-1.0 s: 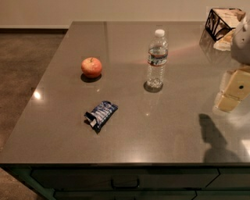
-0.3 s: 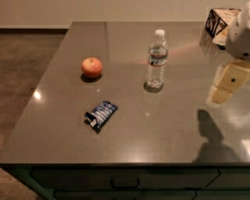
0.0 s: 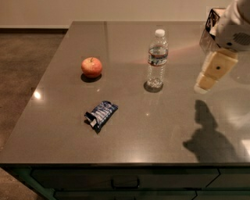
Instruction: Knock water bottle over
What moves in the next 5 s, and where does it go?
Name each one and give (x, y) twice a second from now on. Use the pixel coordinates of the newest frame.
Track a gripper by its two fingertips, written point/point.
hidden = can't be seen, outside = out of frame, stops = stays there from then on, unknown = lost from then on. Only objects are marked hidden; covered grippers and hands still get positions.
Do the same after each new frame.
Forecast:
clear plastic water bottle: (157, 60) (157, 60) (157, 60) (157, 60) (157, 60) (157, 60) (157, 59) (158, 53) (163, 43) (170, 44) (170, 54)
robot gripper: (199, 90)/(212, 32) (180, 79)/(202, 29) (167, 71)/(195, 30) (158, 72)/(188, 37) (150, 72)/(182, 43) (149, 67)/(172, 45) (147, 62)/(163, 47) (148, 57)/(161, 44) (154, 48)/(165, 35) (160, 49)/(168, 36) (162, 60)/(167, 47)

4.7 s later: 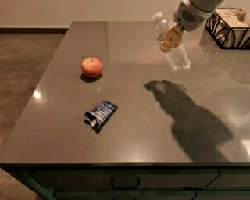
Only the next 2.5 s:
clear plastic water bottle: (172, 45) (169, 59) (166, 73) (162, 79) (160, 82) (159, 84)
robot gripper: (162, 50)/(169, 37) (161, 65)/(167, 52) (161, 80)/(164, 66) (157, 86)/(159, 71) (157, 93)/(158, 72) (157, 98)/(159, 71)

